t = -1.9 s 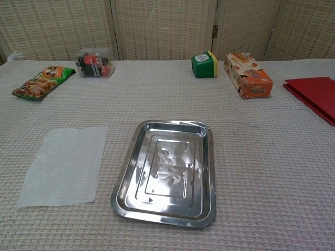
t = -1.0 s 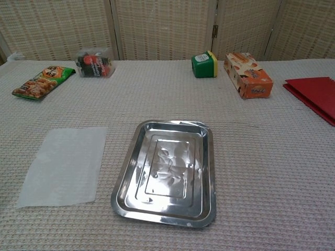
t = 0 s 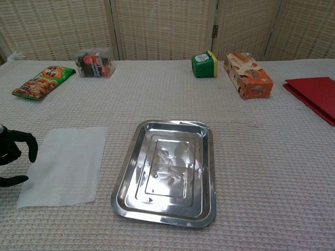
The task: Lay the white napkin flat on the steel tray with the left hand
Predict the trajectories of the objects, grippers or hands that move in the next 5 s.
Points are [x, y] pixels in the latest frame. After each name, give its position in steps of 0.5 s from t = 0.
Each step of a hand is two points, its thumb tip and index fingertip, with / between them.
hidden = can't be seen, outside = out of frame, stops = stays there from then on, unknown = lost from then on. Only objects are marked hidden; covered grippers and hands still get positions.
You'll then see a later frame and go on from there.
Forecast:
white napkin: [67, 165] [67, 165] [75, 164] [80, 164] [81, 160] [77, 139] [75, 111] [113, 125] [154, 151] [175, 162] [183, 163]
left robot hand: [27, 178]/[32, 162] [16, 173]/[24, 157] [36, 171]/[45, 154] [51, 173]/[60, 154] [52, 167]/[58, 159] [45, 144]/[51, 136] [43, 114]/[50, 102] [76, 120]/[86, 110] [116, 138]/[127, 136] [139, 150]/[151, 150] [148, 156]/[162, 145]

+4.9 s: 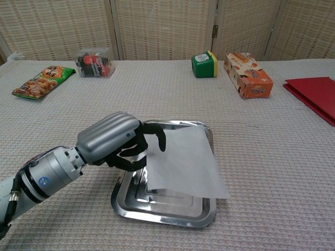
white napkin: [183, 163] [182, 166] [182, 167] [182, 167] [182, 167] [182, 167] [180, 168] [175, 168] [171, 166] [166, 167] [163, 167]
left robot hand: [150, 156]/[163, 151] [139, 153]/[160, 121] [130, 141]/[158, 122] [141, 146]/[169, 154] [161, 161]/[185, 177] [170, 173]/[190, 187] [168, 181]/[186, 194] [160, 183]/[177, 196] [153, 180]/[170, 193] [147, 181]/[163, 194] [145, 182]/[160, 196]

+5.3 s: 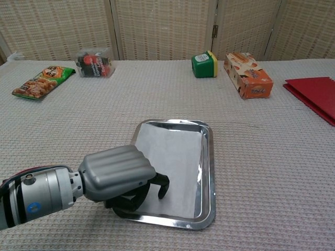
left robot hand: [148, 185]/[161, 198] [153, 186]/[162, 201] [156, 170]/[179, 172] [154, 150]/[178, 142] [124, 132]/[144, 113] [121, 168]/[141, 159] [117, 183]/[135, 183] [117, 191]/[135, 192] [121, 195]/[139, 195] [123, 184]/[145, 183] [81, 143]/[107, 131]

